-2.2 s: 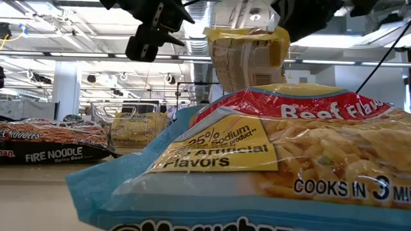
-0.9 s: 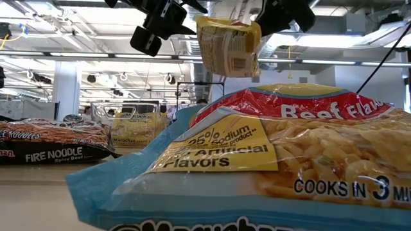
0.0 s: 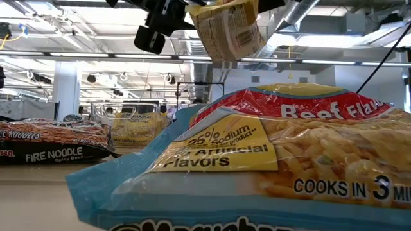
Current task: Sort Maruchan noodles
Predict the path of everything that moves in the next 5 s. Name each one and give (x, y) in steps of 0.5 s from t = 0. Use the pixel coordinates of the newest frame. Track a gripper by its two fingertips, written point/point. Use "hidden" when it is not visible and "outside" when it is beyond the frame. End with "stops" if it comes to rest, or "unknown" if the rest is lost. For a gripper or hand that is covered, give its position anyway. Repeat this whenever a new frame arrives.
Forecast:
yellow Maruchan chicken ramen packet: (227, 28) (224, 34) (223, 36) (224, 36) (227, 40) (205, 93) (191, 133) (191, 139) stops
robot's left gripper: (200, 24)/(207, 5) (203, 14)/(205, 6) (206, 11)/(206, 11) (202, 14)/(202, 14) (194, 33)/(194, 33) (189, 37)/(189, 37) (184, 20)/(184, 20) (172, 11)/(172, 10) (175, 14)/outside (175, 5)/outside (175, 6)/outside
robot's right gripper: (235, 17)/(235, 17) (231, 26)/(231, 26) (230, 28)/(230, 28) (233, 25)/(233, 25) (235, 25)/(235, 25) (224, 79)/(224, 79) (220, 118)/(220, 118) (213, 114)/(213, 114) (210, 100)/(205, 102) (213, 108)/(208, 110) (210, 131)/(204, 130)

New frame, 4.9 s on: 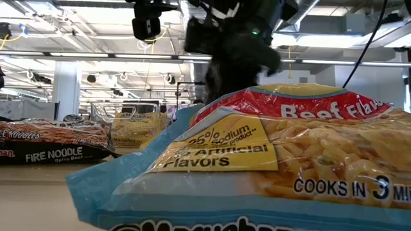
yellow Maruchan chicken ramen packet: (189, 141) (189, 141) (211, 108) (233, 76) (250, 47) (235, 30) (224, 24) (220, 18) (217, 17) (216, 15) (212, 25)
robot's left gripper: (175, 6)/outside (174, 8)/outside (173, 9)/outside (174, 18)/(175, 0) (180, 31)/(184, 14) (184, 28)/(189, 10) (185, 25)/(189, 6) (185, 19)/outside (185, 15)/outside (187, 12)/outside (190, 6)/(190, 6)
robot's right gripper: (209, 121)/(204, 121) (210, 145)/(208, 143) (215, 121)/(215, 121) (239, 73)/(238, 73) (242, 38)/(242, 38) (228, 22)/(228, 22) (215, 16)/(215, 16) (207, 10)/(208, 9) (205, 7)/(205, 7) (200, 6)/(200, 6) (200, 7)/(200, 6)

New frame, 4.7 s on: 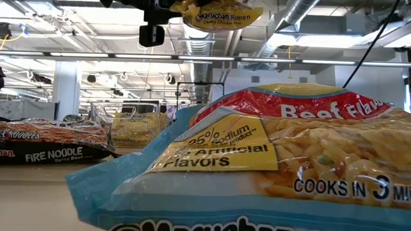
yellow Maruchan chicken ramen packet: (216, 14) (208, 33) (194, 56) (174, 76) (162, 81) (152, 93) (143, 107) (136, 116) (131, 123) stops
robot's left gripper: (188, 9)/outside (190, 7)/(190, 7) (187, 23)/(187, 23) (168, 55)/(168, 55) (162, 54)/(162, 54) (149, 65)/(149, 65) (144, 86)/(144, 86) (130, 101)/(130, 101) (118, 107)/(118, 107) (112, 107)/(115, 105) (119, 83)/(123, 80)
robot's right gripper: (199, 6)/(200, 6) (199, 7)/(201, 4) outside outside outside outside outside outside outside outside outside

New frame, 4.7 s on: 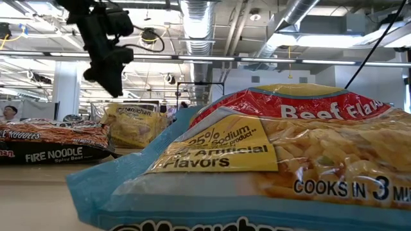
blue Maruchan beef ramen packet: (273, 164) (273, 164) (273, 164) (273, 164) (273, 164) (263, 165) (256, 167) (255, 167) (254, 166) (253, 163) (264, 151)
robot's left gripper: (117, 97)/(120, 95) (121, 79)/(125, 75) (122, 74)/(125, 69) (123, 73)/(126, 68) (128, 72)/(131, 67) (130, 71)/(133, 66) stops
robot's right gripper: outside outside outside/(241, 14) outside/(267, 41) (335, 48)/(283, 91) (369, 104)/(311, 146) (361, 115)/(335, 136) (365, 103)/(317, 144) (353, 81)/(300, 136) (335, 111)/(312, 134) (316, 120)/(315, 121)

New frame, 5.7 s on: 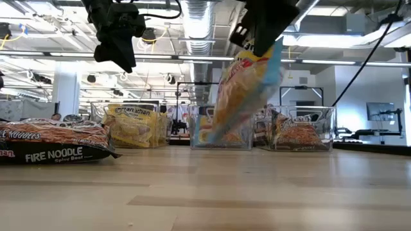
blue Maruchan beef ramen packet: (244, 92) (233, 77) (228, 81) (225, 95) (222, 124) (221, 124) (220, 123) (220, 124) (221, 125) stops
robot's left gripper: (131, 71)/(134, 66) (131, 71)/(134, 66) (131, 71)/(134, 66) (131, 71)/(134, 66) (131, 71)/(134, 66) (131, 71)/(134, 66) (131, 71)/(134, 66) (129, 72)/(132, 67) (124, 73)/(127, 68) (89, 73)/(91, 68) (72, 67)/(71, 60)
robot's right gripper: (258, 53)/(258, 53) (245, 48)/(245, 48) (231, 69)/(231, 69) (230, 74)/(230, 74) (224, 100)/(224, 100) (222, 103)/(222, 103) (220, 102)/(221, 102) (222, 103)/(225, 104) (225, 89)/(228, 90) (225, 78)/(227, 80) (237, 76)/(237, 79)

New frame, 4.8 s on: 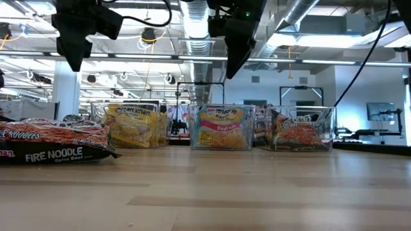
black Fire Noodle packet: (48, 141) (48, 141) (48, 141) (47, 142) (45, 142) (54, 139) (89, 134) (106, 131) (128, 119) (171, 75) (188, 51)
robot's left gripper: (78, 69)/(78, 63) (77, 71)/(75, 61) (80, 89)/(77, 81) (61, 127)/(54, 125) (52, 154)/(45, 157) (68, 143)/(68, 143) (105, 117)/(105, 117) (116, 114)/(116, 114) (133, 106)/(133, 106) (172, 58)/(172, 58) (188, 31)/(188, 31)
robot's right gripper: (227, 76)/(228, 78) (250, 70)/(248, 74) (264, 58)/(259, 65) (268, 54)/(263, 61) (268, 54)/(263, 61) (269, 54)/(264, 61) (276, 51)/(272, 57) (279, 49)/(274, 57) (298, 40)/(292, 49) (294, 2)/(289, 13) (297, 21)/(294, 32)

